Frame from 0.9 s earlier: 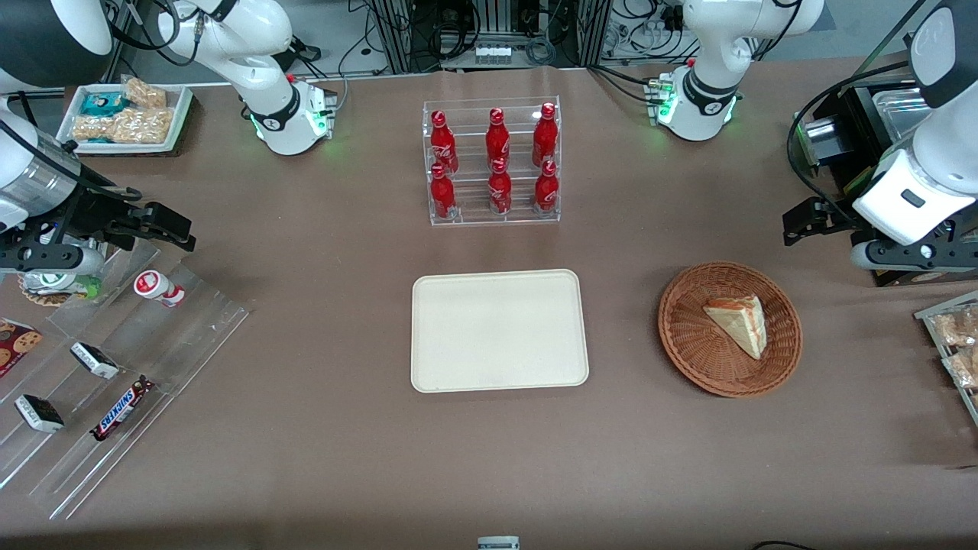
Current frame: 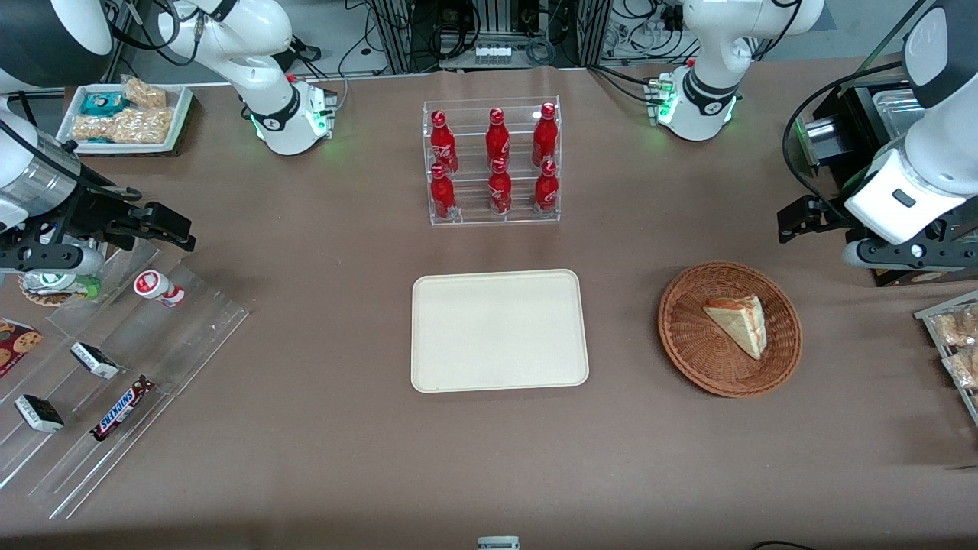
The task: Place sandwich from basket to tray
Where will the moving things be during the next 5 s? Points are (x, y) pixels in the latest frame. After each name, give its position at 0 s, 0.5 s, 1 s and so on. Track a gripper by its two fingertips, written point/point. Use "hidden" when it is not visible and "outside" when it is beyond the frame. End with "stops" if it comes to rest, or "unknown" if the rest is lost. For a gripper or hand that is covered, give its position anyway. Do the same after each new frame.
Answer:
triangular sandwich: (740, 324) (740, 324) (740, 324) (740, 324) (740, 324) (720, 329) (659, 336) (542, 346) (494, 330) stops
gripper: (784, 237)/(846, 239) (762, 251)/(817, 252) (733, 287)/(780, 286) (736, 311)/(771, 291) (735, 323)/(754, 295) (741, 322)/(746, 313) (657, 323)/(662, 319) (534, 322)/(540, 321) (494, 311)/(499, 310) (499, 315)/(506, 313) (482, 315)/(515, 308)

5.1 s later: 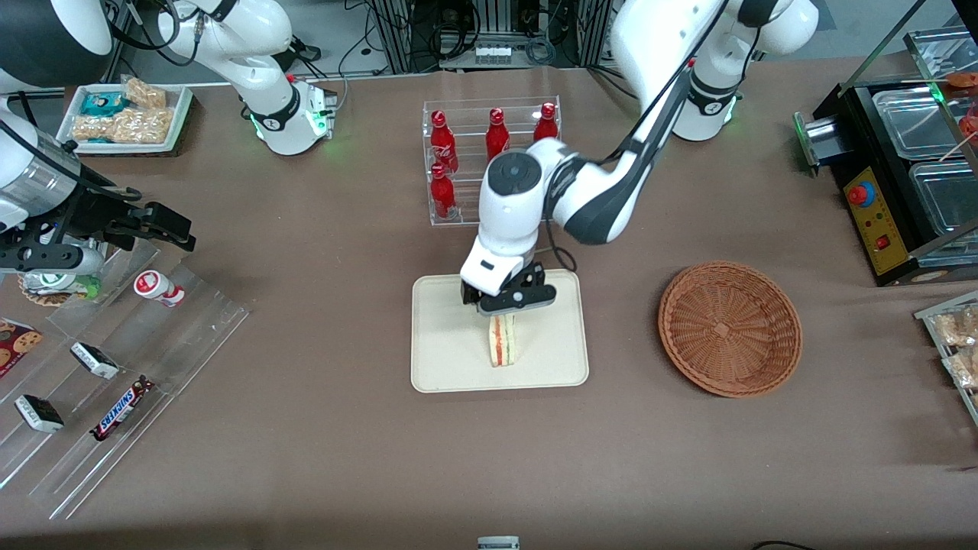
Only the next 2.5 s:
gripper: (481, 310)/(521, 302) (539, 296)/(587, 278) (649, 313)/(698, 291) (756, 294)/(809, 277) (818, 247)/(877, 239) (804, 231)/(866, 229)

